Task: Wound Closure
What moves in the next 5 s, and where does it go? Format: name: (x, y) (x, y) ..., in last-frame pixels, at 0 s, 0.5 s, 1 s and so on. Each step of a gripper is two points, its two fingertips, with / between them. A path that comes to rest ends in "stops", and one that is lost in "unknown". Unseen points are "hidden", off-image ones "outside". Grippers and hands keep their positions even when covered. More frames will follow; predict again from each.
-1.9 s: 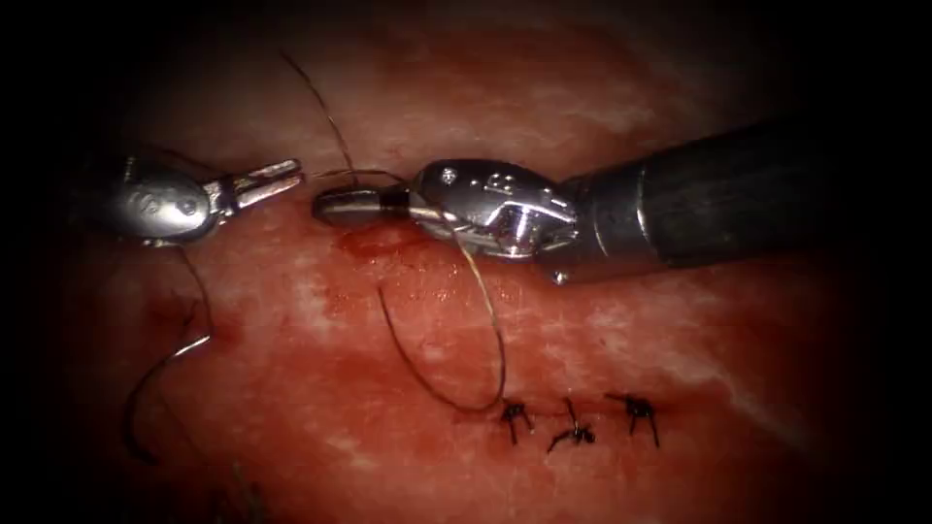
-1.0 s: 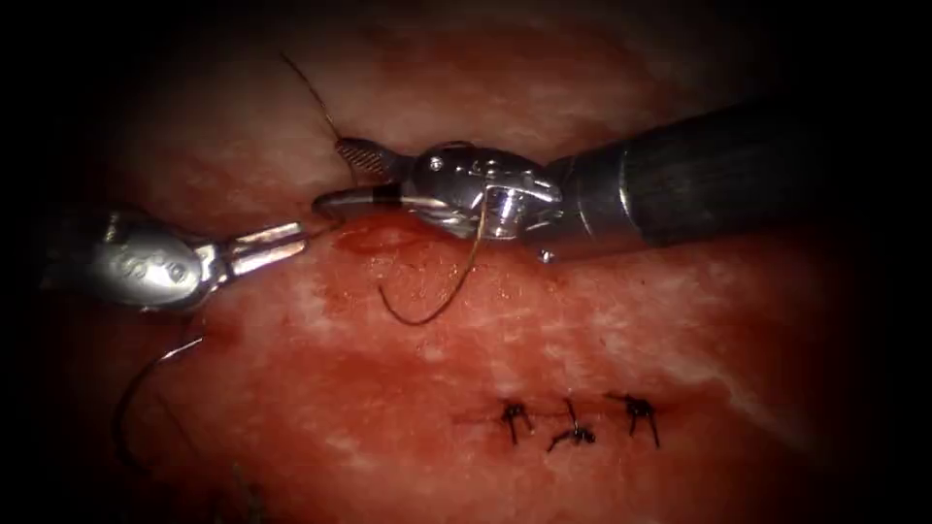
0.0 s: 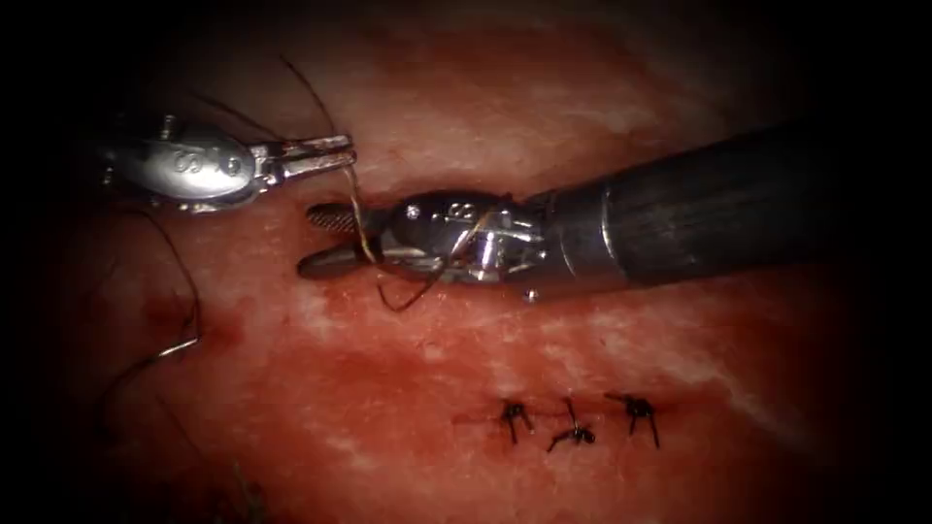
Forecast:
dark suture thread: (323, 201) (320, 201) (322, 213) (323, 225) (317, 219) (308, 209) (300, 199) (299, 188) (290, 175) (290, 162) (306, 147)
curved suture needle: (133, 378) (133, 378) (133, 380) (133, 381) (133, 381) (133, 380) (133, 379) (133, 378) (133, 378) (125, 378) (106, 378)
left gripper: (351, 140)/(354, 157) (360, 164)/(363, 180) (350, 200)/(353, 216) (341, 236)/(344, 252) (340, 230)/(343, 246) (340, 213)/(343, 229) (341, 197)/(344, 213) (317, 175)/(320, 191) outside outside outside
right gripper: (307, 214)/(299, 269) (301, 214)/(297, 266) (319, 191)/(313, 241) (337, 169)/(329, 215) (339, 152)/(321, 196) (337, 137)/(308, 179) (335, 122)/(294, 162) (322, 127)/(309, 145) (329, 174)/(324, 184) (340, 216)/(336, 225) (350, 236)/(345, 245)

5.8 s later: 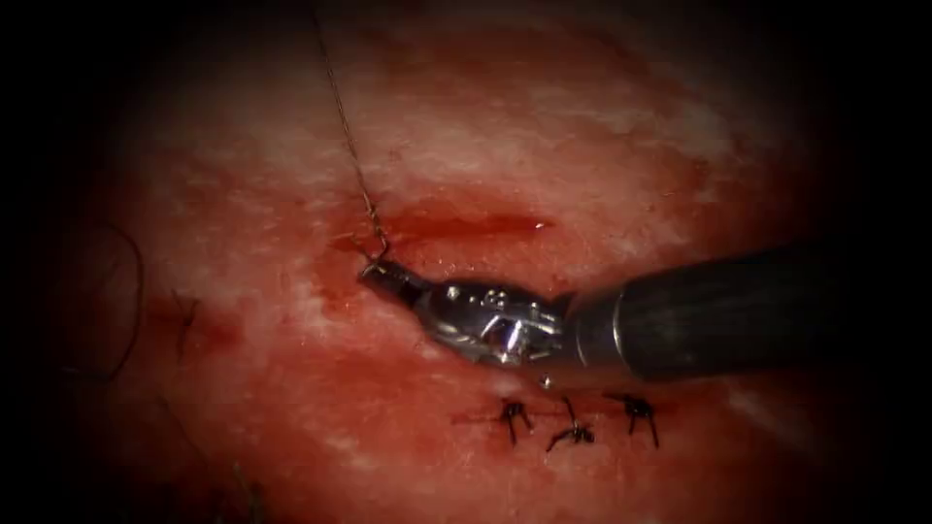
dark suture thread: (332, 124) (335, 126) (338, 128) (338, 138) (338, 148) (346, 163) (355, 170) (353, 179) (337, 234) (350, 261) (319, 250)
curved suture needle: (76, 378) (74, 380) (73, 381) (70, 383) (67, 384) (66, 386) (84, 384) (104, 381) (111, 378) stops
left gripper: outside outside outside outside outside outside outside (232, 29)/(232, 40) (228, 173)/(229, 192) (247, 266)/(246, 283) (283, 213)/(283, 228)
right gripper: (366, 268)/(360, 277) (364, 278)/(360, 290) (363, 288)/(360, 303) (352, 306)/(350, 320) (342, 323)/(341, 338) (368, 302)/(354, 352) (400, 255)/(377, 324) (409, 212)/(385, 276) (381, 173)/(362, 219) (359, 185)/(356, 215) (344, 197)/(349, 226)

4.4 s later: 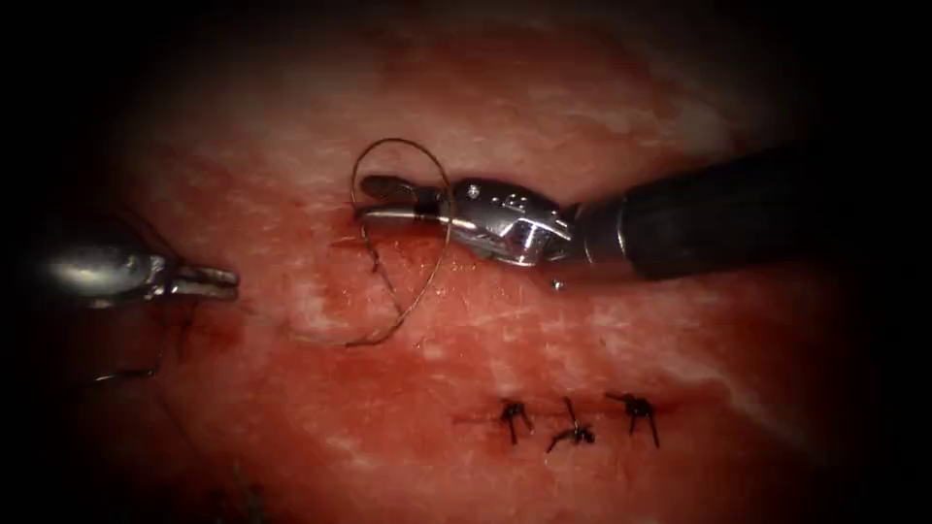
dark suture thread: (357, 262) (323, 255) (303, 233) (306, 215) (312, 200) (319, 185) (323, 182) (321, 184) (311, 197) (296, 255) (288, 328)
curved suture needle: (112, 377) (114, 376) (116, 373) (114, 370) (118, 366) (119, 365) (119, 366) (116, 367) (116, 369) (111, 372) (85, 373)
left gripper: (239, 277)/(237, 294) (281, 224)/(281, 240) (291, 166)/(290, 180) (310, 131)/(310, 146) (314, 95)/(313, 109) (295, 55)/(293, 70) (278, 41)/(277, 57) (272, 44)/(270, 60) (260, 55)/(259, 71) (227, 165)/(226, 182) (151, 389)/(150, 405)
right gripper: (363, 183)/(358, 214) (344, 189)/(347, 218) (345, 227)/(360, 256) (320, 255)/(335, 279) (312, 267)/(345, 319) (330, 282)/(369, 339) (341, 326)/(380, 371) (347, 361)/(368, 380) (348, 363)/(360, 373) (348, 305)/(358, 315) (347, 227)/(355, 237)

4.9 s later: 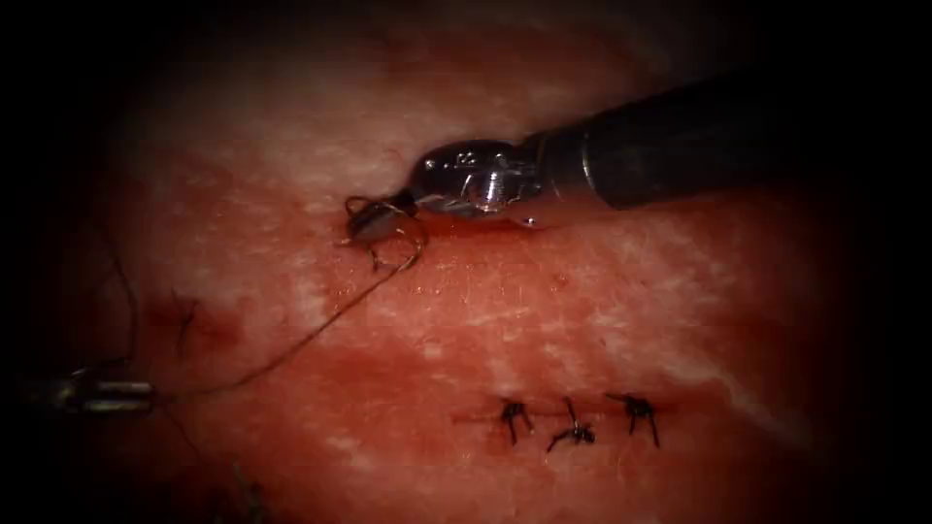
dark suture thread: (284, 327) (306, 332) (314, 334) (317, 337) (315, 340) (311, 335) (278, 304) (278, 284) (305, 259) (305, 237) (318, 211)
curved suture needle: (90, 374) (66, 367) hidden hidden hidden hidden hidden hidden hidden hidden hidden
left gripper: (151, 389)/(150, 405) outside outside outside outside outside outside (150, 347)/(144, 369) (213, 203)/(204, 233) (286, 146)/(274, 178) (380, 64)/(371, 91)
right gripper: (349, 230)/(357, 240) (339, 215)/(347, 226) (351, 180)/(357, 192) (352, 172)/(358, 184) (351, 175)/(357, 187) (359, 159)/(364, 181) (382, 129)/(380, 184) (422, 110)/(413, 166) (339, 115)/(326, 163) (230, 166)/(222, 201) (209, 214)/(201, 253)

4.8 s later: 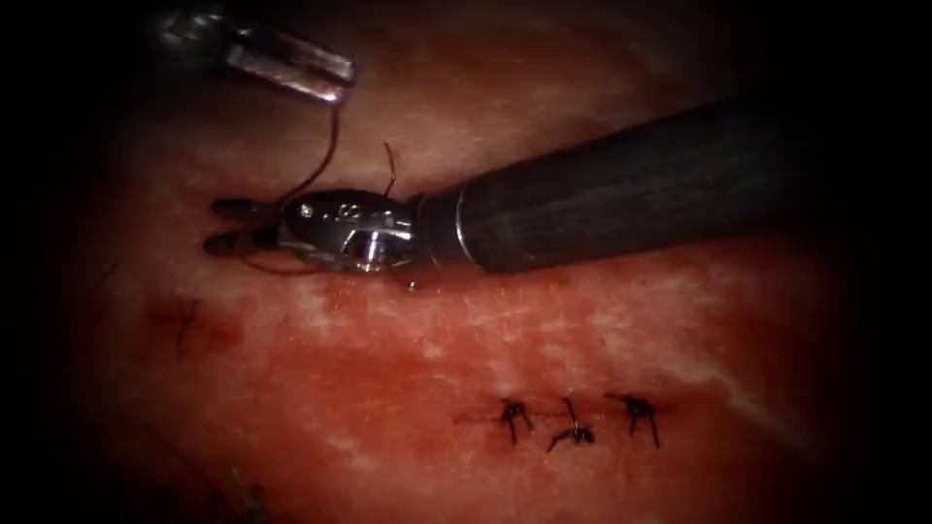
dark suture thread: (309, 211) (332, 211) (361, 240) (373, 220) (366, 203) (342, 205) (325, 224) (322, 236) (323, 240) (335, 183) (329, 162)
curved suture needle: hidden hidden (67, 360) (76, 350) (84, 340) (93, 335) (98, 337) (101, 341) (105, 344) (103, 351) (100, 328)
left gripper: (355, 71)/(344, 100) (418, 54)/(412, 77) (422, 38)/(417, 58) (400, 71)/(397, 88) (368, 120)/(365, 135) (345, 181)/(342, 197) (312, 240)/(309, 255) (278, 270)/(275, 286) (255, 278)/(250, 295) (226, 79)/(224, 93) outside
right gripper: (213, 207)/(204, 245) (202, 224)/(197, 266) (223, 229)/(217, 301) (253, 220)/(244, 298) (294, 195)/(282, 270) (341, 159)/(317, 222) (377, 153)/(344, 198) (388, 155)/(351, 187) (377, 151)/(348, 170) (352, 163)/(345, 175) (360, 209)/(354, 220)

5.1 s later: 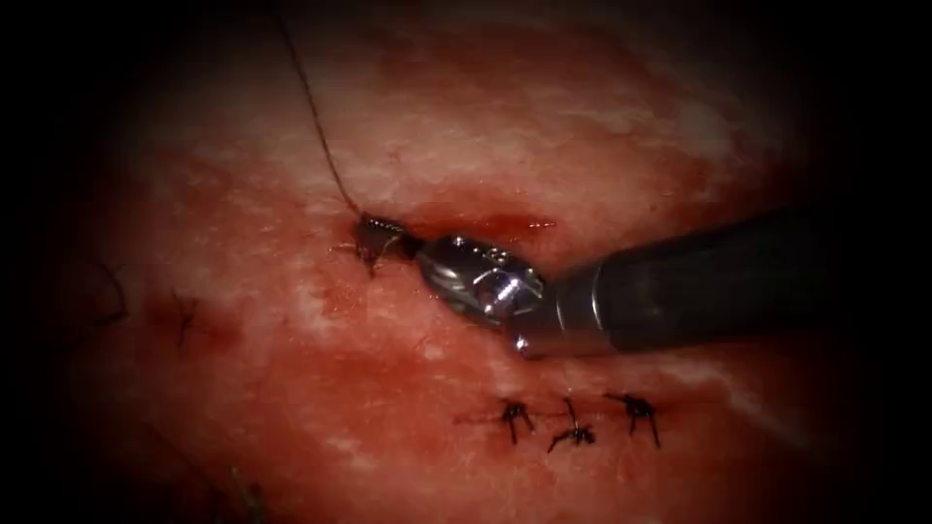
dark suture thread: (328, 157) (338, 138) (341, 143) (341, 143) (333, 148) (362, 151) (378, 152) (376, 149) (372, 148) (366, 146) (361, 146)
curved suture needle: (99, 323) (108, 247) (128, 227) (146, 243) (116, 262) (106, 313) (96, 344) (88, 347) (83, 348) stops
right gripper: (361, 218)/(355, 229) (363, 240)/(358, 252) (366, 268)/(360, 278) (371, 268)/(366, 278) (374, 271)/(368, 281) (397, 283)/(378, 327) (404, 262)/(376, 323) (386, 190)/(354, 242) (365, 160)/(332, 208) (343, 157)/(310, 206) (327, 157)/(294, 206)

